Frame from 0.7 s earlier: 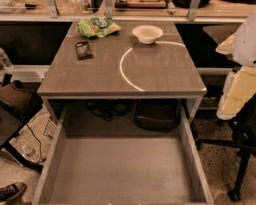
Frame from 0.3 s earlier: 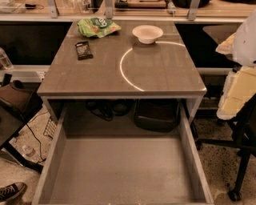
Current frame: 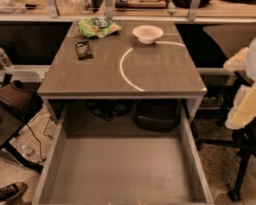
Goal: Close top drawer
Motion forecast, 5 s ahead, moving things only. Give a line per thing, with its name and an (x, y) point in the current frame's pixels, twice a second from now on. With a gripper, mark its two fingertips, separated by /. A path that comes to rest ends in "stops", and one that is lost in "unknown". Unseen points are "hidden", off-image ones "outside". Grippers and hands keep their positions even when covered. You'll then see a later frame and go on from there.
robot gripper with yellow fingers: (225, 67)/(230, 126) (244, 124)/(249, 149) outside outside outside outside outside outside outside outside outside

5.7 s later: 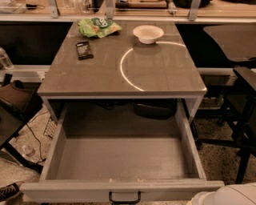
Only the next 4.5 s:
grey drawer with black handle: (122, 140) (122, 136) (122, 132) (122, 127) (122, 121) (122, 114) (122, 105) stops
robot gripper with yellow fingers: outside outside (167, 189)/(173, 203) (165, 177)/(172, 191) (164, 165)/(170, 179) (163, 161)/(170, 174) (161, 147)/(167, 158) (160, 143)/(166, 155) (159, 136)/(165, 147) (159, 131)/(164, 141)

